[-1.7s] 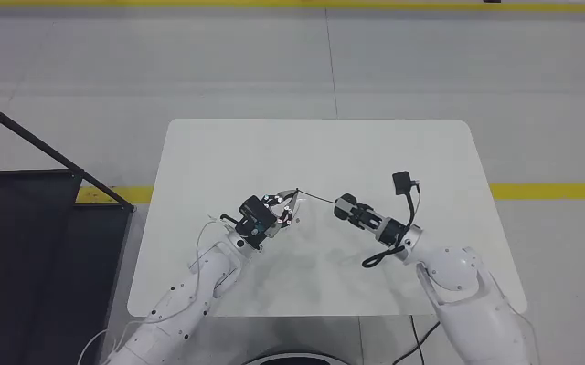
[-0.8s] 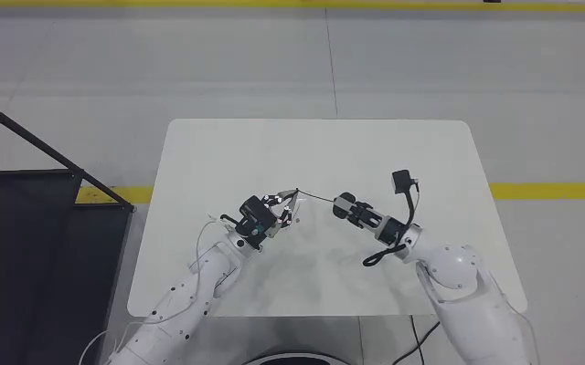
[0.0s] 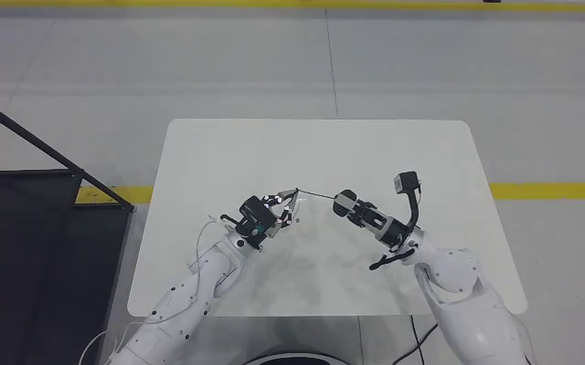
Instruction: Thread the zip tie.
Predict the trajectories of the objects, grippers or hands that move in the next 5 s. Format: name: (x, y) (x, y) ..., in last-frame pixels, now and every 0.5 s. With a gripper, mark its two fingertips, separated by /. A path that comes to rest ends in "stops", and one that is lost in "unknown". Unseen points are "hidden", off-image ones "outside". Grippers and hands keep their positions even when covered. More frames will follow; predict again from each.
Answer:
black zip tie: (316, 194) (316, 191) (313, 193) (310, 195) (307, 196) (307, 196) (307, 196) (312, 199) (311, 200) (314, 203) (317, 214)
black zip tie: (295, 197) (295, 197) (295, 198) (295, 198) (294, 199) (294, 200) (294, 201) (293, 203) (297, 204) (302, 207) (305, 210)
robot's left gripper: (298, 189)/(298, 190) (298, 189)/(298, 190) (298, 189)/(298, 190) (295, 189)/(296, 189) (297, 190)/(297, 191) (298, 192)/(298, 192) (298, 193)/(298, 193) (295, 193)/(295, 193) (301, 195)/(301, 196) (305, 200)/(306, 200) (309, 203)/(310, 204)
robot's right gripper: (335, 196)/(335, 196) (335, 192)/(335, 192) (330, 194)/(330, 194) (327, 199)/(327, 199) (323, 200)/(323, 200) (323, 199)/(323, 199) (324, 199)/(324, 199) (329, 199)/(330, 199) (328, 201)/(328, 201) (330, 203)/(330, 203) (330, 214)/(330, 214)

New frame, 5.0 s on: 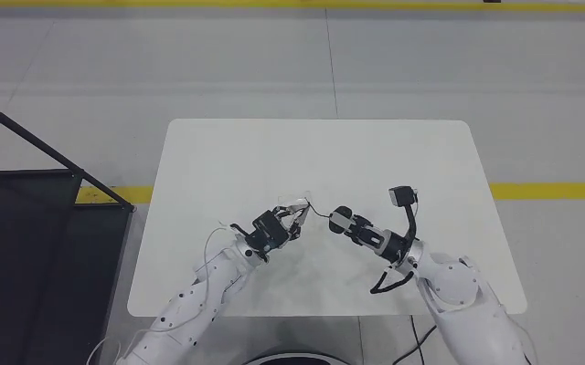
black zip tie: (317, 214) (319, 215) (316, 209) (314, 205) (314, 204) (314, 204) (317, 206) (317, 206) (316, 205) stops
robot's right gripper: (330, 214)/(330, 214) (334, 214)/(334, 214) (330, 216)/(331, 213) (333, 213)/(335, 213) (323, 212)/(324, 213) stops

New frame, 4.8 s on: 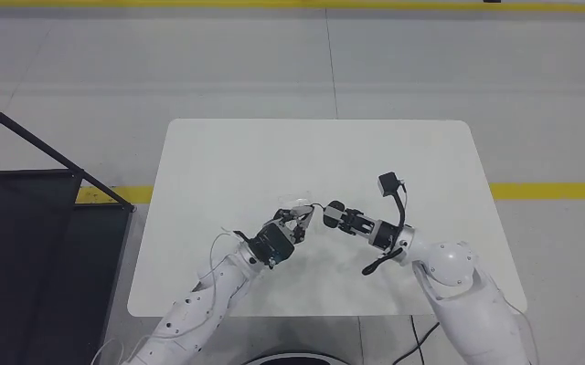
black zip tie: (319, 204) (310, 196) (305, 195) (305, 197) (309, 197) stops
black zip tie: (307, 212) (298, 197) (299, 197) (304, 201) (311, 206) stops
robot's left gripper: (314, 205)/(314, 206) (300, 188)/(300, 189) (299, 188)/(299, 188) (299, 190)/(299, 191) (310, 196)/(311, 196) stops
robot's right gripper: (323, 208)/(323, 209) (328, 207)/(331, 210) (342, 209)/(346, 214) (336, 222)/(333, 220) (331, 209)/(330, 206) (320, 215)/(318, 212) (315, 214)/(314, 211) (313, 213)/(312, 211) (318, 206)/(317, 205) (315, 210)/(314, 209) (315, 210)/(315, 210)

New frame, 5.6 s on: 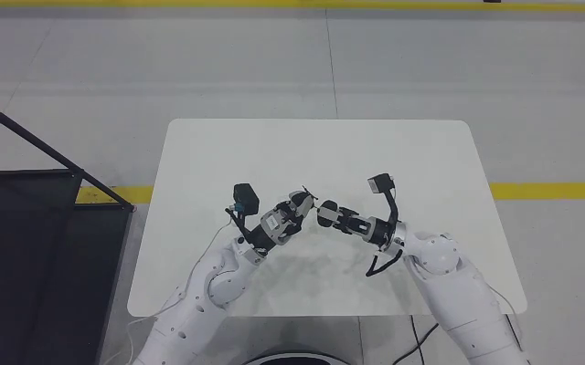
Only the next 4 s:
black zip tie: (310, 193) (317, 177) (322, 171) (324, 171) (327, 171) (330, 187) (329, 188) (318, 204) (317, 207)
black zip tie: (314, 205) (316, 197) (318, 195) (321, 196) (324, 197) (328, 211) (325, 213) (321, 223) (321, 225)
robot's left gripper: (312, 195)/(312, 195) (306, 195)/(313, 204) (293, 197)/(301, 209) (288, 198)/(296, 219) (290, 200)/(288, 219) (301, 216)/(269, 205) (309, 226)/(274, 206) (309, 216)/(282, 198) (312, 217)/(296, 206)
robot's right gripper: (318, 209)/(318, 209) (323, 205)/(323, 205) (327, 204)/(327, 204) (332, 206)/(332, 206) (333, 207)/(333, 207) (337, 221)/(337, 221) (334, 223)/(334, 223) (329, 232)/(329, 231) (329, 234)/(329, 233)

